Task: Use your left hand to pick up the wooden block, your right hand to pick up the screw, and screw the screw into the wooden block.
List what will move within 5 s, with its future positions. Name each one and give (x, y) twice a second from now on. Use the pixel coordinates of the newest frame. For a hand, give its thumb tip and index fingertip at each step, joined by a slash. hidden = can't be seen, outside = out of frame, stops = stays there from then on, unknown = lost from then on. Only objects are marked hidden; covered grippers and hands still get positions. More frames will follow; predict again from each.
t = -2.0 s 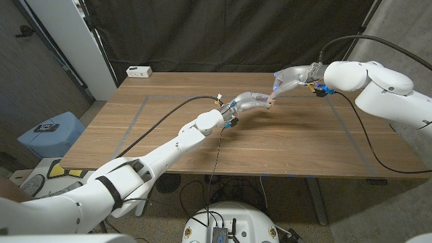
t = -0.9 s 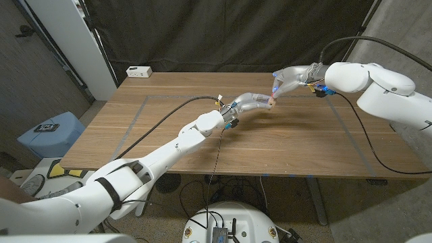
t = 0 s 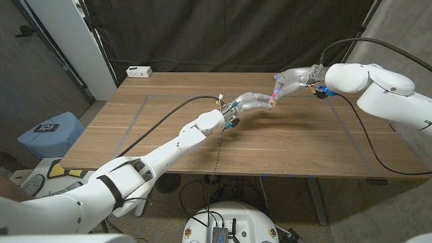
right hand: (275, 99)/(275, 93) (275, 99)/(275, 93) (275, 100)/(276, 94) (274, 101)/(278, 95) (273, 101)/(279, 96) (271, 102)/(281, 97) (271, 99)/(281, 99) (269, 97)/(281, 97) stops

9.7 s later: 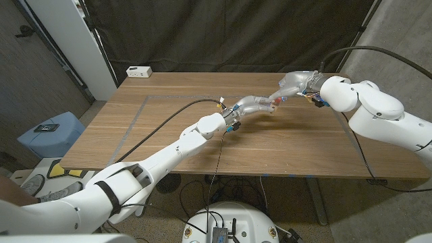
right hand: (269, 98)/(283, 100) (271, 98)/(281, 99) (271, 98)/(281, 96) (274, 101)/(279, 94) (276, 102)/(278, 95) (277, 103)/(278, 96) (277, 103)/(277, 96) stops

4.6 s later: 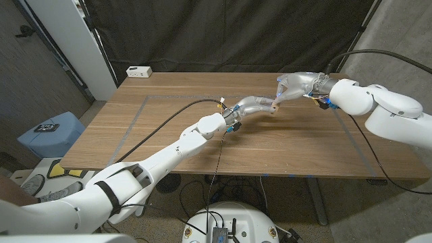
wooden block: (275, 107) (275, 107) (275, 107) (275, 107) (275, 107) (275, 107) (274, 106) (274, 105) (274, 103) (273, 99) (272, 98)
red screw: (277, 101) (278, 101) (278, 102) (278, 102) (278, 102) (278, 101) (277, 100) (277, 99) (276, 97) (275, 92) (273, 90)
left hand: (273, 103)/(274, 110) (274, 103)/(274, 110) (274, 103)/(274, 111) (274, 103)/(274, 111) (274, 103)/(274, 111) (274, 103)/(274, 110) (273, 102)/(273, 109) (273, 101)/(273, 108) (272, 98)/(272, 105) (271, 95)/(271, 102) (270, 94)/(271, 100)
right hand: (275, 103)/(279, 97) (273, 102)/(280, 98) (272, 102)/(280, 100) (271, 100)/(281, 101) (270, 97)/(282, 101) (270, 95)/(282, 100) (270, 93)/(282, 97) (271, 91)/(282, 94) (272, 86)/(281, 90) (274, 79)/(279, 84) (277, 75)/(280, 80)

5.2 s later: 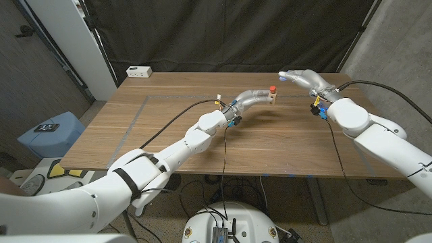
right hand: (279, 73)/(280, 79) (282, 71)/(281, 77) (283, 73)/(280, 78) (285, 74)/(280, 79) (286, 75)/(279, 80) (287, 75)/(277, 83) (286, 76)/(276, 84) (286, 78)/(276, 86) (286, 79)/(275, 87) stops

